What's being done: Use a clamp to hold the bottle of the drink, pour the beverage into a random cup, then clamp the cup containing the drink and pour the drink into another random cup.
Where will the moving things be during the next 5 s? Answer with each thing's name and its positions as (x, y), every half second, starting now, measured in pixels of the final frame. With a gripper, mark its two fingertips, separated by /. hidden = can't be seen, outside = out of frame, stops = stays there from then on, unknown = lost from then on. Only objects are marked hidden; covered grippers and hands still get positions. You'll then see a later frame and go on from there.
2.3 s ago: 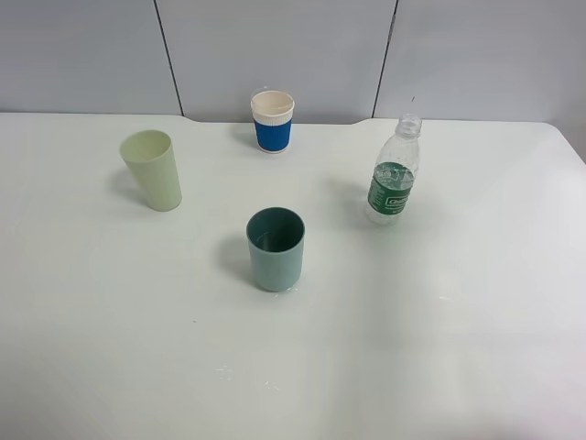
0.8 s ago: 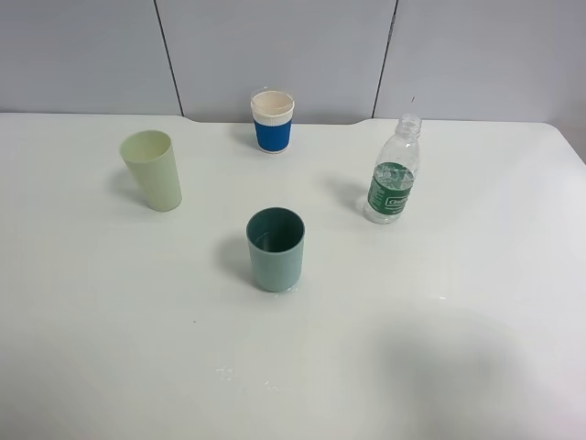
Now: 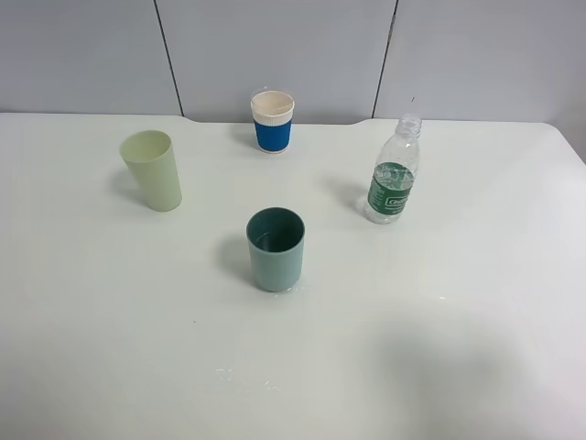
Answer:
black two-finger gripper: outside outside outside outside outside outside outside outside (39, 229)/(2, 178) (98, 278)/(28, 227) (157, 315)/(96, 254)

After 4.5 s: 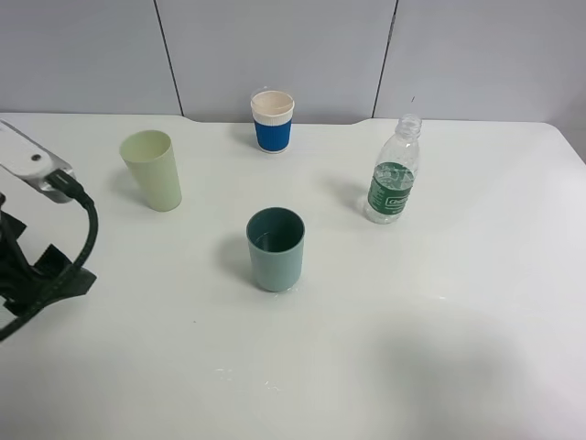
black two-finger gripper: (96, 277)/(26, 225) (154, 314)/(93, 253) (185, 304)/(131, 246) (221, 300)/(172, 241) (252, 300)/(206, 240) (268, 292)/(221, 234) (278, 280)/(232, 223) (284, 296)/(243, 239) (300, 289)/(261, 231) (302, 280)/(265, 231) (303, 272)/(268, 232)

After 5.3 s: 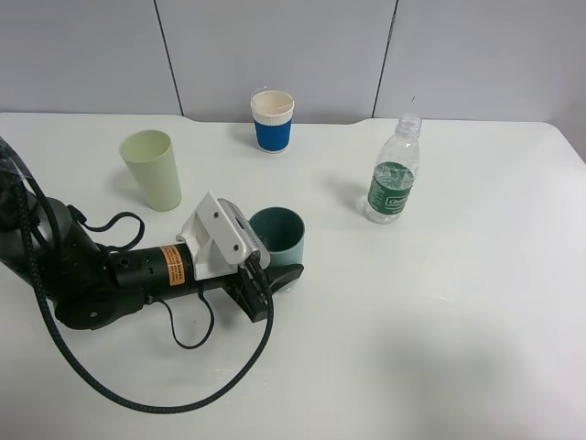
teal plastic cup: (276, 249) (238, 231) (200, 212) (142, 191) (86, 170) (72, 152) (73, 126) (80, 119) (82, 116) (91, 121) (90, 115)
black two-finger gripper: (304, 267)/(270, 232) (269, 245)/(225, 219) (234, 223)/(179, 207) (180, 196)/(118, 193) (127, 169)/(60, 178) (110, 154)/(47, 161) (110, 134)/(48, 131) (113, 131)/(59, 114) (107, 130)/(61, 105) (112, 139)/(73, 104) (105, 136)/(70, 94)

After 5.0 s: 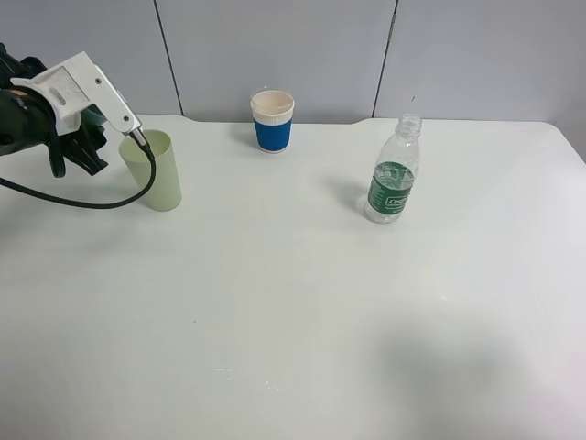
teal plastic cup: (90, 115) (89, 110) (90, 106) (92, 102) (94, 98) (97, 95) (99, 93) (100, 85) (102, 80) (102, 75) (101, 71)
black two-finger gripper: (105, 136)/(70, 94) (103, 132)/(70, 87) (102, 129)/(72, 79) (104, 127)/(76, 72) (106, 125)/(81, 65) (108, 124)/(87, 62) (107, 122)/(90, 59) (105, 114)/(92, 51) (105, 109)/(96, 46) (102, 103)/(94, 39) (99, 98)/(93, 34)

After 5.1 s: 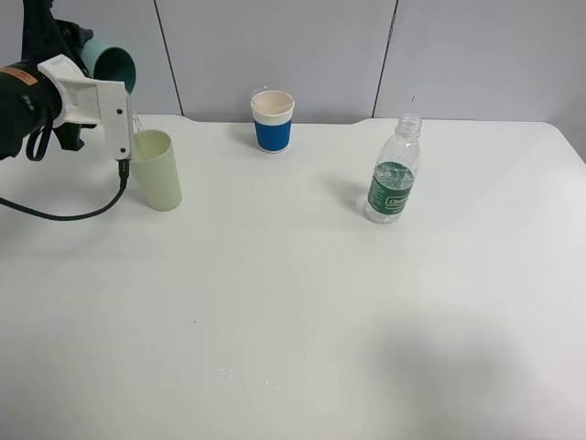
teal plastic cup: (101, 70) (108, 65) (111, 64) (98, 56) (85, 62) (76, 91) (67, 119) (146, 156) (190, 194) (199, 219) (200, 232)
black two-finger gripper: (98, 97)/(93, 33) (100, 92)/(102, 28) (101, 91)/(107, 27) (101, 85)/(78, 24) (103, 89)/(54, 38) (108, 111)/(48, 79) (113, 133)/(41, 119) (187, 173)/(121, 140) (226, 215)/(171, 174) (232, 240)/(182, 200) (233, 255)/(183, 212)

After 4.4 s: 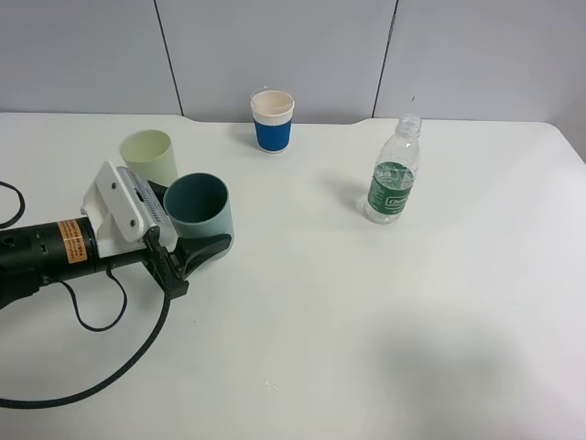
teal plastic cup: (199, 216) (200, 229) (201, 242) (201, 249) stops
black two-finger gripper: (232, 237)/(181, 197) (233, 252)/(183, 210) (234, 266)/(185, 222) (226, 267)/(178, 220) (204, 246)/(153, 194) (140, 159)/(61, 115) outside outside outside outside outside

